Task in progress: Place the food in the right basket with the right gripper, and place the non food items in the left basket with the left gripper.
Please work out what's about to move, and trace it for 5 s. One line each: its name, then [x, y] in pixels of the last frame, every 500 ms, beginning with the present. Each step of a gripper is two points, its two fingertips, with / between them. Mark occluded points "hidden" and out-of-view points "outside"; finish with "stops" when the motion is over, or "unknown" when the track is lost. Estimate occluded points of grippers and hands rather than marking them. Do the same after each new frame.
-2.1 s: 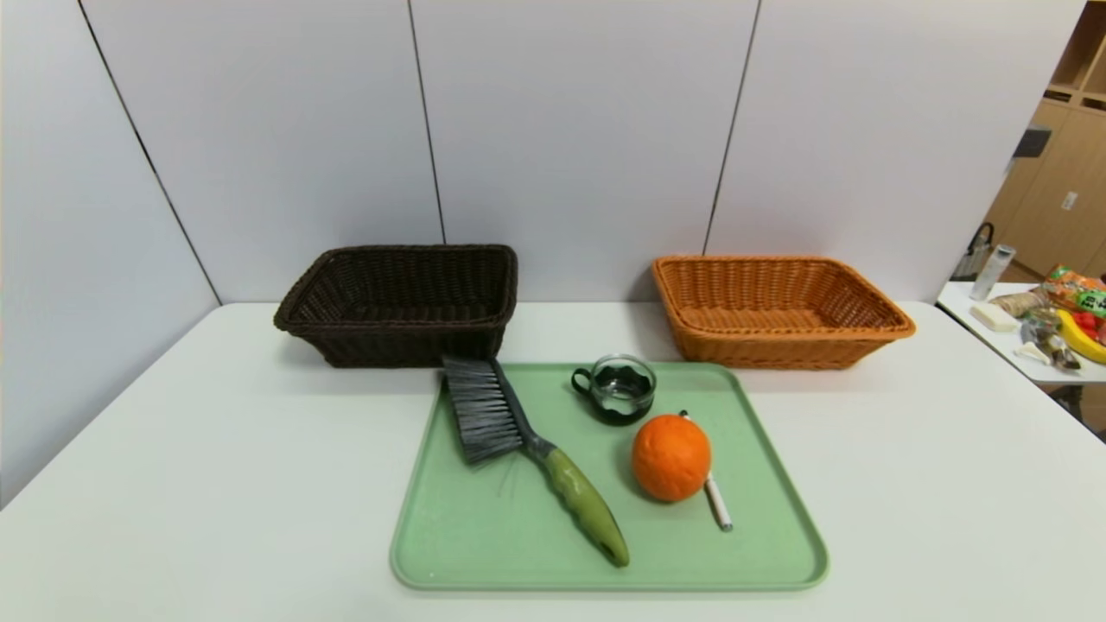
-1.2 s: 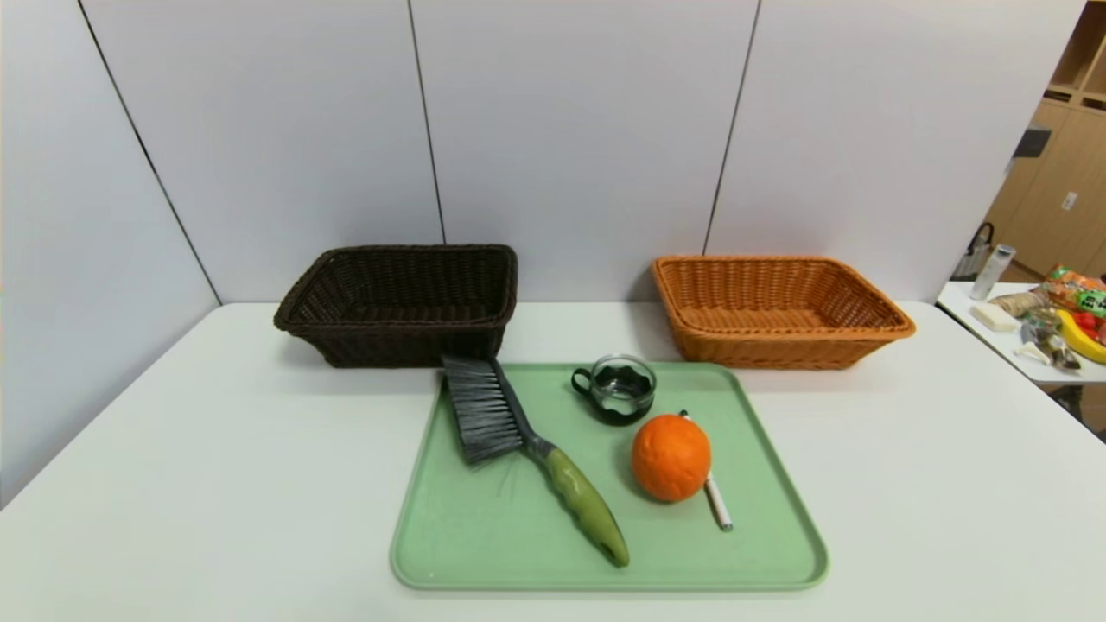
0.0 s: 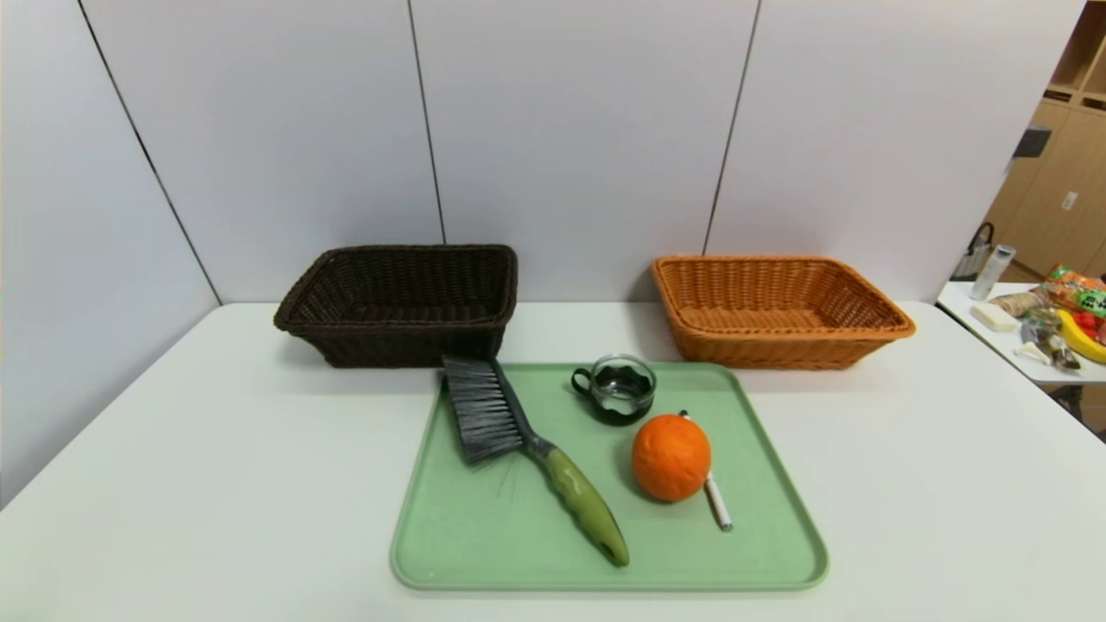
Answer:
left gripper: outside [161, 498]/[40, 473] [286, 457]/[251, 448] [416, 427]/[403, 419] [492, 426]/[459, 418] [554, 431]/[497, 424] [582, 444]/[517, 441] [580, 462]/[515, 462] [573, 466]/[508, 470] [579, 463]/[514, 471] [589, 462]/[527, 478]
right gripper: outside [1040, 449]/[1042, 441] [949, 416]/[951, 408] [866, 399]/[867, 392] [841, 400]/[842, 393] [828, 404]/[830, 397] [825, 406]/[826, 399] [823, 408]/[825, 401] [819, 410]/[820, 403] [814, 414]/[814, 407] [810, 416]/[810, 409]

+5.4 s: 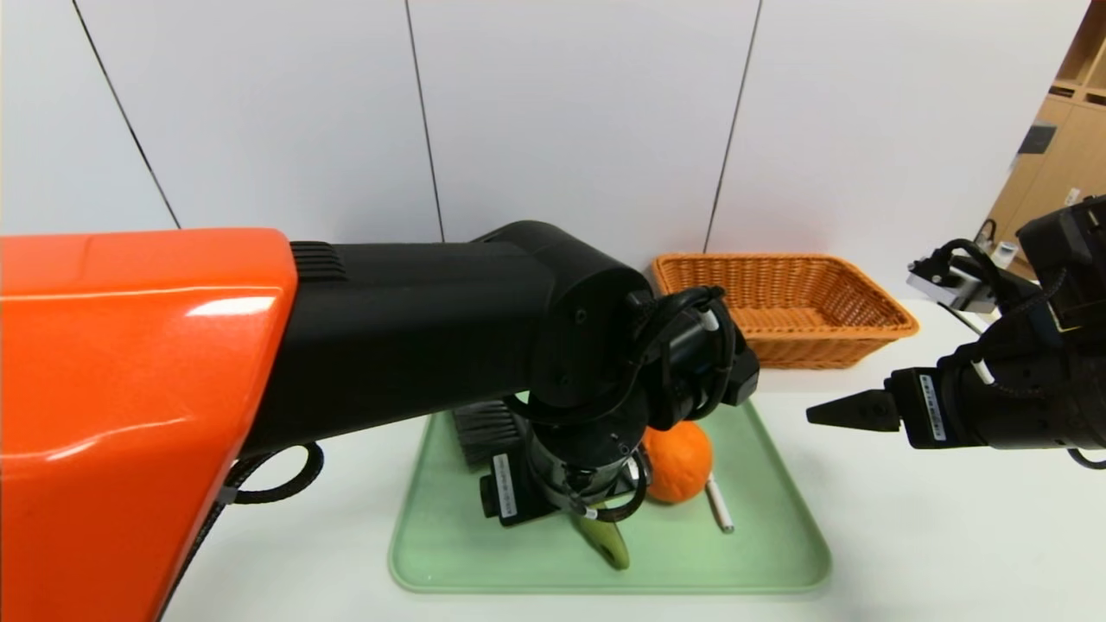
green-handled brush: [524, 446] [524, 446] [524, 446] [524, 446] [524, 446] [517, 452] [508, 454] [498, 449] [479, 435] [458, 416] [437, 407]
left gripper: [598, 461]/[537, 484] [577, 446]/[518, 470] [575, 444]/[518, 470] [578, 448]/[520, 474] [578, 452]/[521, 478] [558, 466]/[528, 479] [546, 470]/[527, 479] [532, 461]/[513, 467] [509, 446]/[489, 451] [483, 428]/[461, 434] [459, 423]/[435, 428]

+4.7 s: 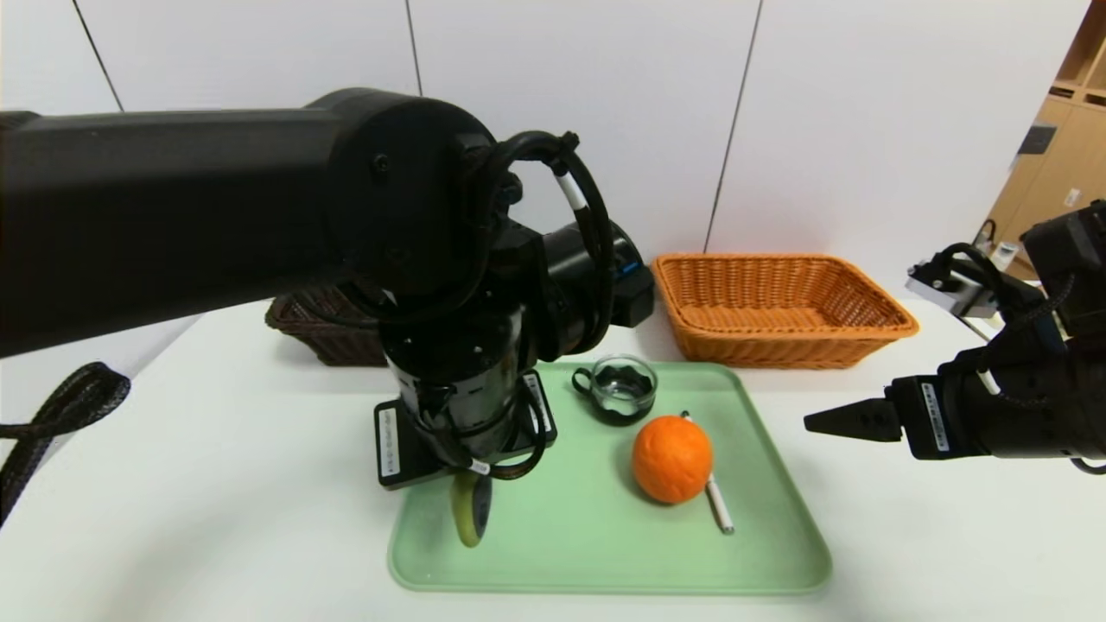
green-handled brush: [448, 404] [427, 408] [399, 389] [362, 389] [326, 390] [313, 355] [316, 296] [319, 236] [333, 223] [353, 221] [377, 231]
left gripper: [470, 420]/[448, 425] [449, 424]/[423, 429] [418, 404]/[389, 409] [376, 401]/[346, 402] [335, 399]/[304, 395] [319, 363]/[292, 355] [320, 305]/[301, 293] [321, 247]/[309, 230] [324, 236]/[315, 219] [326, 238]/[320, 221] [340, 250]/[334, 232]
right gripper: [804, 425]/[805, 418] [809, 427]/[811, 420] [812, 428]/[812, 422] [812, 426]/[812, 419] [812, 423]/[812, 416] [819, 425]/[819, 418] [829, 431]/[829, 424] [839, 438]/[839, 429] [849, 441]/[849, 433] [859, 443]/[859, 435] [861, 441]/[861, 433]

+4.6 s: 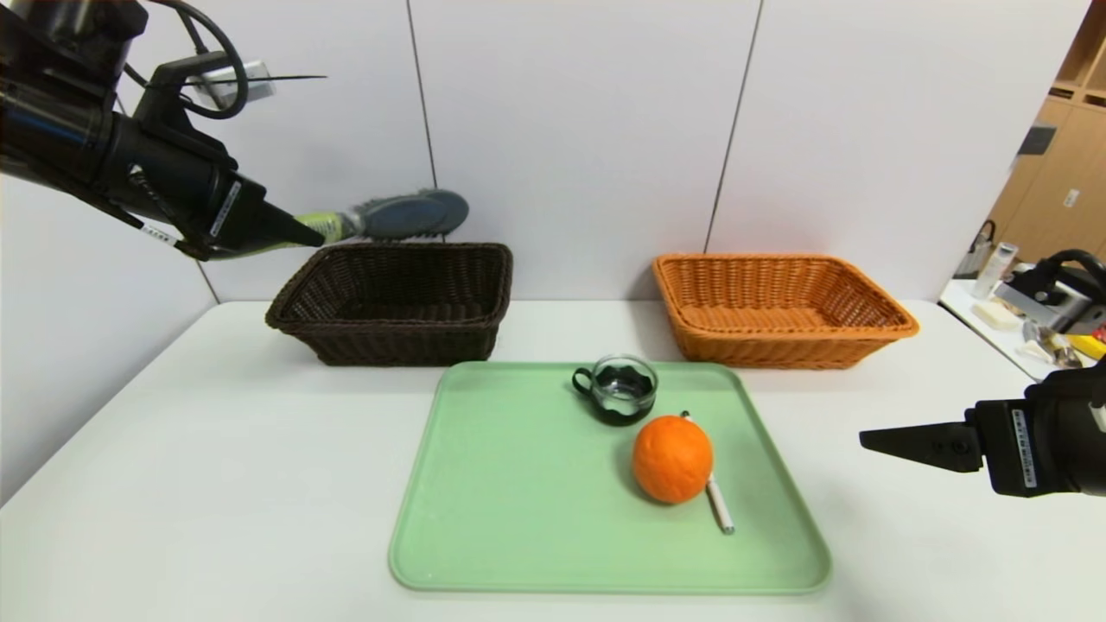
green-handled brush: [359, 221] [381, 233] [391, 242] [385, 247] [384, 254] [386, 261] [380, 296] [377, 309] stops
left gripper: [325, 240]/[320, 223] [344, 252]/[337, 235] [351, 262]/[343, 244] [343, 269]/[336, 250] [341, 276]/[334, 257] [342, 283]/[335, 263] [343, 291]/[329, 257] [340, 256]/[319, 221] [340, 230]/[331, 219] [379, 310]/[372, 300] [427, 437]/[432, 425]

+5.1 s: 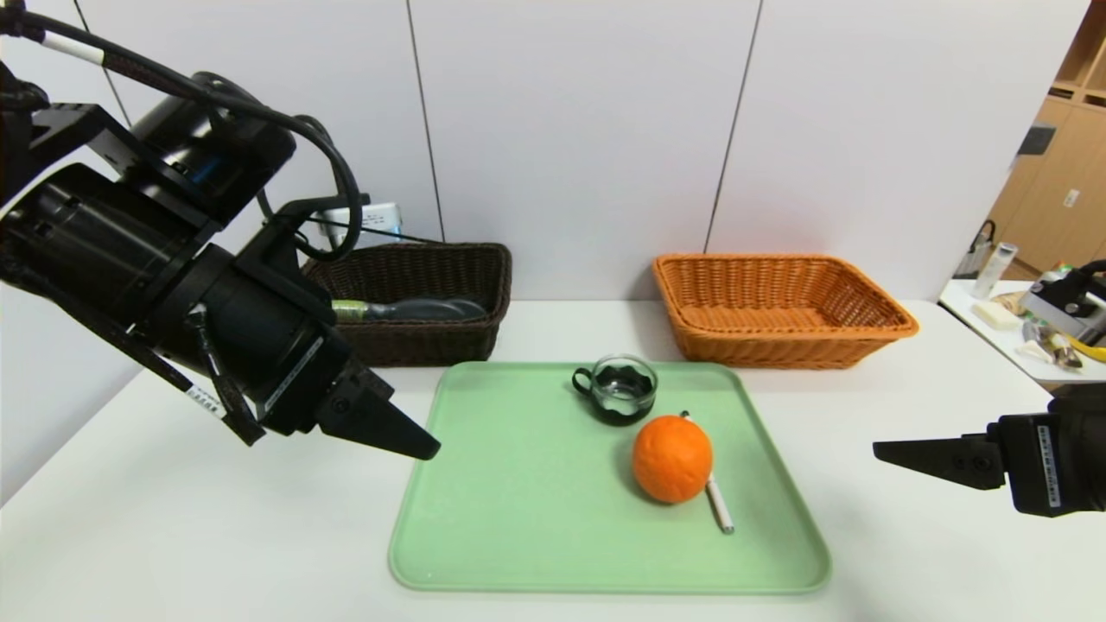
glass cup with black handle: [619, 389] [619, 389] [619, 389] [619, 389] [619, 389] [619, 389] [619, 389] [619, 389] [620, 390] [625, 395] [646, 416]
orange: [672, 460] [672, 460] [672, 460] [672, 460] [672, 460] [672, 460] [672, 460] [672, 460] [672, 460] [676, 467] [694, 505]
left gripper: [434, 454]/[441, 442] [447, 449]/[443, 421] [461, 441]/[450, 404] [494, 427]/[492, 408] [557, 433]/[534, 391] [625, 412]/[594, 375] [650, 390]/[607, 366] [646, 390]/[599, 372] [639, 393]/[588, 381] [632, 395]/[578, 387] [627, 389]/[574, 381]
right gripper: [873, 453]/[873, 444] [875, 453]/[875, 444] [876, 453]/[876, 444] [875, 455]/[875, 447] [876, 459]/[876, 450] [876, 463]/[876, 454] [878, 471]/[878, 462] [877, 474]/[877, 465] stops

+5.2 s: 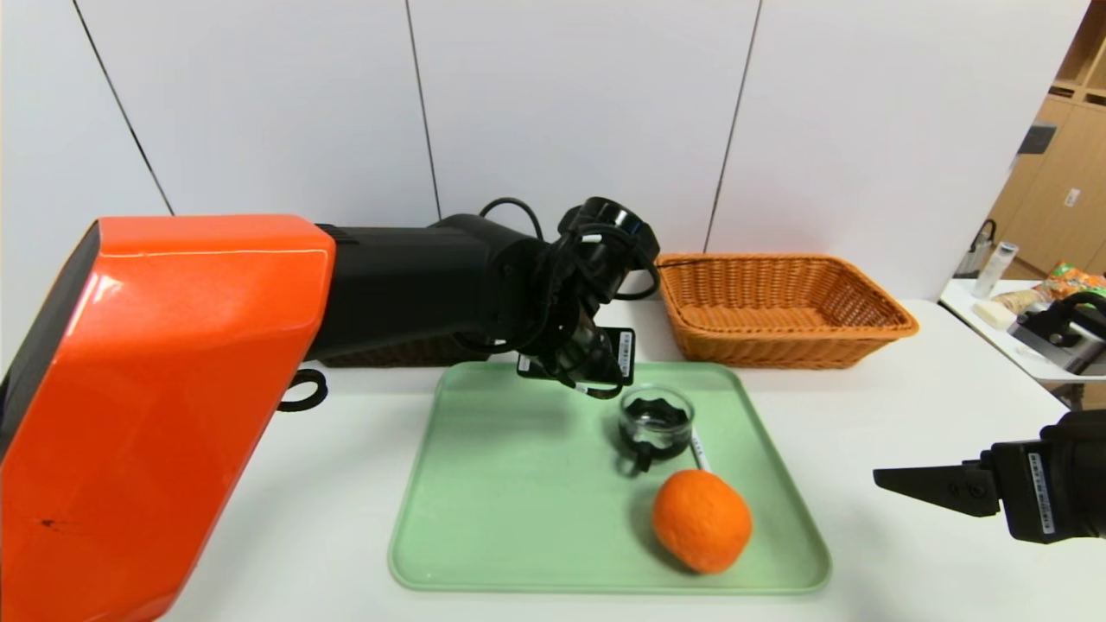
glass cup with black handle: [655, 425] [647, 399] [645, 399] [645, 399] [645, 399] [644, 401] [643, 403] [630, 396] [606, 379] [593, 324] [508, 259]
orange: [702, 520] [633, 452] [668, 478] [660, 479] [654, 470] [656, 472] stops
left gripper: [626, 387]/[572, 378] [622, 385]/[569, 374] [619, 384]/[567, 372] [625, 380]/[573, 368] [659, 401]/[606, 382] [660, 412]/[613, 389] [656, 421]/[616, 395] [635, 411]/[611, 394] [607, 389]/[593, 376] [592, 333]/[580, 319] [502, 269]/[493, 254]

